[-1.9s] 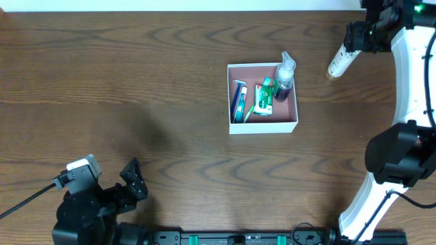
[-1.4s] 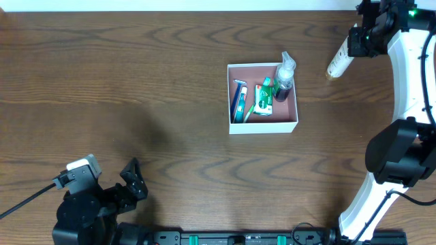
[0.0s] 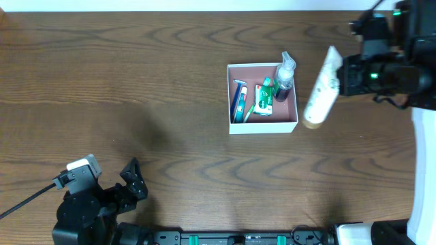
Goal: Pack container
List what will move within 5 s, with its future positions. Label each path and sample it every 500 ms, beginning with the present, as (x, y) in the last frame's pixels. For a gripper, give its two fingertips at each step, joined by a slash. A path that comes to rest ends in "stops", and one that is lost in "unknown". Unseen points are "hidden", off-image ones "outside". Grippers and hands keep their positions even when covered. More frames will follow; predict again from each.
white tube with leaf print: (324, 88) (299, 88) (285, 89) (287, 93) (287, 99) (288, 101) (289, 103) stops
right gripper: (331, 73)/(335, 84) (305, 73)/(308, 84) (288, 77)/(291, 88) (288, 82)/(292, 93) (288, 86)/(292, 97) (288, 83)/(293, 98) (289, 79)/(294, 100) (289, 76)/(294, 101) (343, 85)/(335, 115) (350, 112)/(338, 141) (338, 151)/(331, 178)

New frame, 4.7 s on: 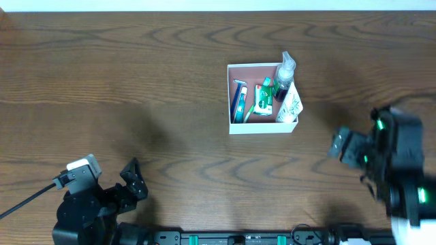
right gripper: (341, 127)/(329, 155) (335, 160)/(329, 189) (332, 165)/(328, 195) (331, 156)/(334, 181) (320, 148)/(362, 146) (315, 141)/(358, 134) (312, 133)/(356, 126) (308, 139)/(349, 131) stops

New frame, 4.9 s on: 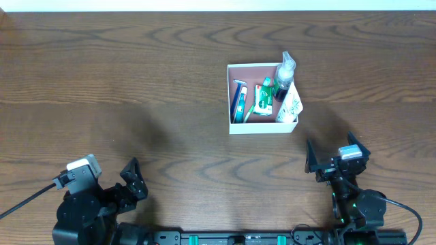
left gripper: (89, 170)/(135, 158) (89, 170)/(135, 158) (88, 170)/(135, 158) (88, 170)/(134, 157) (102, 154)/(146, 149) (126, 141)/(165, 144) (129, 140)/(166, 145) (127, 134)/(166, 140) (125, 134)/(164, 140) stops

